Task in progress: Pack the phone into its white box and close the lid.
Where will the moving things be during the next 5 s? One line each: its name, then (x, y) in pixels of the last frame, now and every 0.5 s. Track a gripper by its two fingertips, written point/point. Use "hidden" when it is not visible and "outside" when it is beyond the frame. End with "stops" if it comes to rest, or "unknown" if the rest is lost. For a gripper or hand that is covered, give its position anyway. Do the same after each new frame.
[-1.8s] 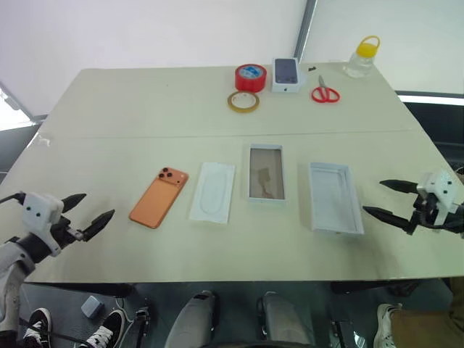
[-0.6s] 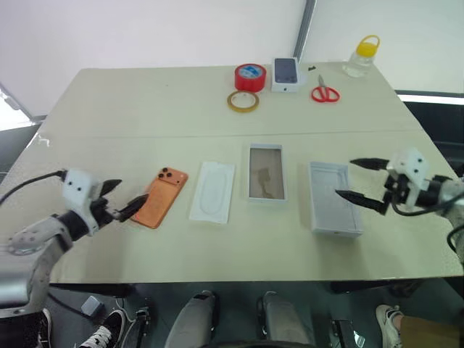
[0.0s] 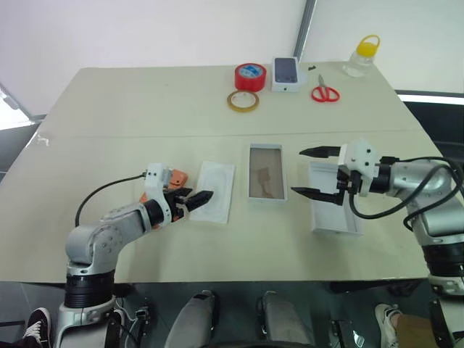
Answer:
white insert tray: (212, 192) (218, 192) (217, 182) (216, 172) (219, 170) (229, 179) (238, 187) stops
white box base with brown interior: (266, 174) (266, 174) (266, 175) (267, 176) (261, 180) (251, 185) (242, 190) stops
left gripper: (214, 192)/(193, 189) (220, 191)/(207, 194) (213, 183)/(204, 186) (206, 175)/(200, 178) (209, 172)/(203, 176) (219, 178)/(212, 181) (229, 184)/(221, 187) (217, 175)/(199, 174) (181, 166)/(160, 165) (150, 182)/(139, 182) (154, 194)/(146, 195)
right gripper: (290, 188)/(299, 153) (287, 188)/(296, 153) (276, 196)/(282, 172) (265, 205)/(269, 192) (261, 206)/(265, 198) (268, 203)/(273, 190) (276, 199)/(281, 181) (252, 188)/(256, 179) (234, 192)/(237, 190) (204, 178)/(207, 176) (179, 191)/(182, 187)

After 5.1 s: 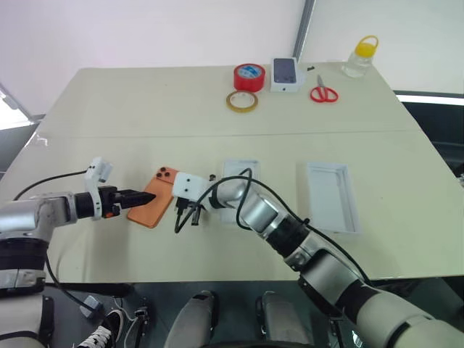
orange phone: (159, 197) (161, 197) (161, 198) (163, 198) (175, 197) (185, 196) stops
left gripper: (157, 196)/(149, 196) (172, 196)/(163, 199) (171, 198)/(165, 200) (171, 197)/(165, 199) (171, 189)/(166, 192) (173, 183)/(167, 186) (163, 181)/(158, 185) (172, 185)/(165, 189) (180, 191)/(171, 194) (185, 193)/(177, 195) (187, 194)/(179, 196)
right gripper: (175, 196)/(178, 191) (175, 197)/(178, 193) (175, 198)/(178, 193) (178, 198)/(180, 191) (189, 199)/(194, 180) (215, 214)/(216, 188) (201, 197)/(205, 175) (195, 192)/(197, 188) (196, 196)/(199, 192) stops

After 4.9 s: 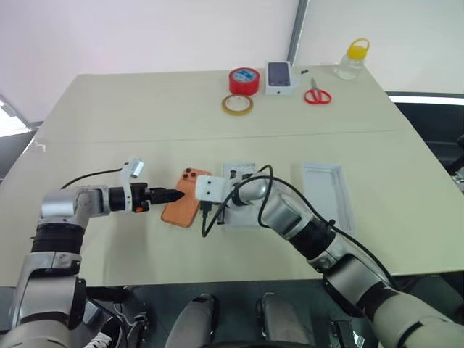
orange phone: (185, 196) (182, 197) (180, 199) (178, 195) (176, 192) (176, 189) (180, 188) (183, 186) (187, 159) (200, 178) (210, 183)
white insert tray: (240, 193) (240, 193) (240, 193) (240, 193) (240, 193) (240, 193) (241, 193) (240, 194) (218, 189) stops
white box base with brown interior: (240, 194) (240, 194) (240, 194) (240, 194) (240, 194) (240, 194) (241, 194) (240, 195) (218, 191) stops
left gripper: (185, 194)/(177, 196) (194, 197)/(186, 199) (188, 200)/(183, 202) (186, 198)/(181, 201) (183, 197)/(178, 200) (183, 194)/(178, 198) (187, 194)/(182, 197) (191, 192)/(186, 195) (196, 166)/(191, 170) (207, 185)/(201, 189) (211, 182)/(202, 190)
right gripper: (200, 197)/(202, 194) (196, 199)/(198, 196) (194, 201)/(196, 197) (199, 210)/(201, 196) (203, 219)/(206, 195) (220, 230)/(221, 203) (230, 228)/(230, 213) (235, 226)/(235, 222) (208, 221)/(210, 217) (226, 228)/(227, 207) (236, 217)/(238, 198)

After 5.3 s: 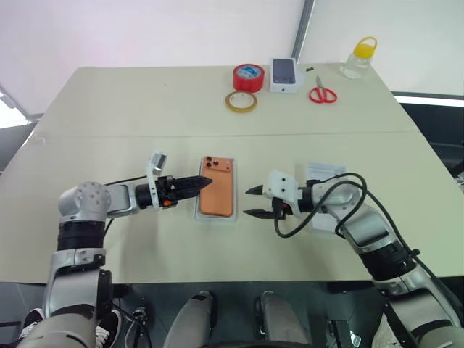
orange phone: (216, 186) (216, 187) (227, 189) (256, 194) (284, 199) (293, 201) stops
white insert tray: (216, 189) (216, 189) (227, 190) (256, 195) (284, 200) (293, 201) stops
white box base with brown interior: (216, 190) (216, 190) (227, 192) (256, 196) (284, 201) (293, 202) stops
white box lid with orange phone picture: (332, 198) (332, 198) (335, 199) (343, 202) (351, 205) (356, 205) (361, 202) stops
left gripper: (213, 181)/(203, 191) (193, 182)/(188, 187) (195, 184)/(191, 186) (228, 192)/(224, 193) (261, 199)/(258, 200) (264, 199)/(260, 200) (239, 194)/(232, 187) (220, 197)/(208, 177) (212, 205)/(198, 177) stops
right gripper: (242, 211)/(245, 193) (242, 195)/(244, 186) (251, 187)/(253, 185) (277, 193)/(279, 190) (303, 199)/(305, 195) (315, 202)/(317, 199) (318, 199)/(325, 191) (321, 199)/(332, 187) (325, 211)/(334, 199) (328, 209)/(340, 183) (331, 208)/(341, 189)

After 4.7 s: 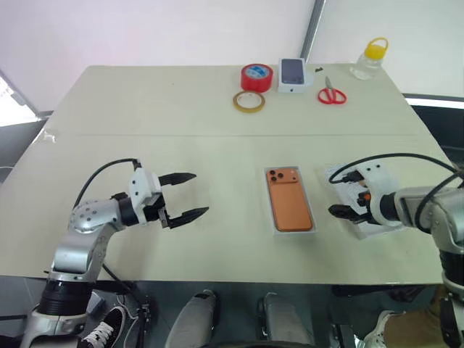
white box lid with orange phone picture: (364, 202) (363, 200) (352, 173) (300, 135) (258, 160) (245, 197) (247, 192) (264, 192) (279, 195) (281, 199) (286, 198)
left gripper: (210, 207)/(196, 175) (210, 206)/(196, 174) (212, 202)/(197, 171) (212, 194)/(196, 166) (217, 190)/(199, 163) (224, 189)/(211, 174) (235, 189)/(230, 190) (255, 187)/(251, 188) (258, 183)/(253, 183) (245, 188)/(240, 188) (255, 195)/(251, 195)
right gripper: (328, 209)/(341, 180) (334, 208)/(342, 196) (327, 182)/(332, 177) (286, 142)/(291, 143) (252, 166)/(257, 169) (239, 201)/(245, 202) (240, 191)/(246, 193) (269, 172)/(281, 173) (305, 158)/(320, 156) (305, 174)/(310, 172) (302, 183)/(306, 181)

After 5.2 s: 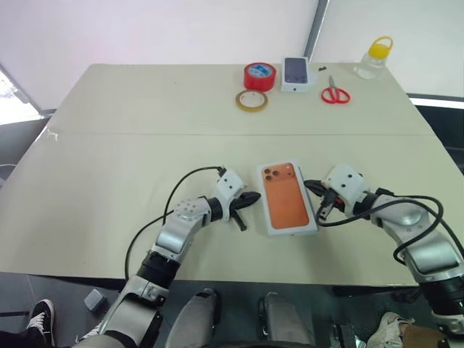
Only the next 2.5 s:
white box lid with orange phone picture: (287, 198) (292, 198) (296, 198) (297, 198) (295, 199) (293, 199)
left gripper: (261, 194)/(257, 194) (266, 193)/(262, 193) (270, 192)/(265, 192) (271, 191)/(266, 191) (273, 186)/(268, 185) (282, 177)/(275, 174)
right gripper: (303, 183)/(307, 181) (307, 181)/(311, 178) (311, 181)/(315, 178) (312, 183)/(315, 181) (304, 190)/(308, 187) (287, 203)/(293, 200)

